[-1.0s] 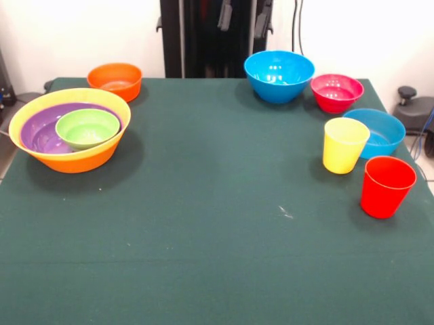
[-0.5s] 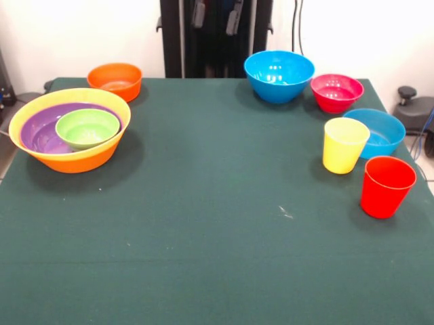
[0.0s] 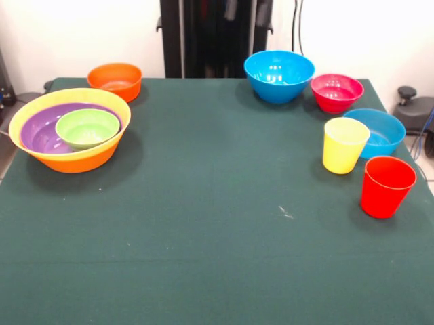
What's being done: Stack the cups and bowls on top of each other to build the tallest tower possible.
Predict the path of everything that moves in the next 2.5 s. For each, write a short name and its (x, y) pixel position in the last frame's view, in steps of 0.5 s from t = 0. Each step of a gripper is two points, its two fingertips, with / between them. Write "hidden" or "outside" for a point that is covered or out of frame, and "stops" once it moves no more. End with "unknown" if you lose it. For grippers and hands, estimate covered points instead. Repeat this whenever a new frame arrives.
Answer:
gripper: (263, 25)/(240, 21) (282, 26)/(261, 23) (272, 42)/(252, 38) (260, 57)/(240, 54) (250, 62)/(230, 59) (246, 61)/(227, 57)

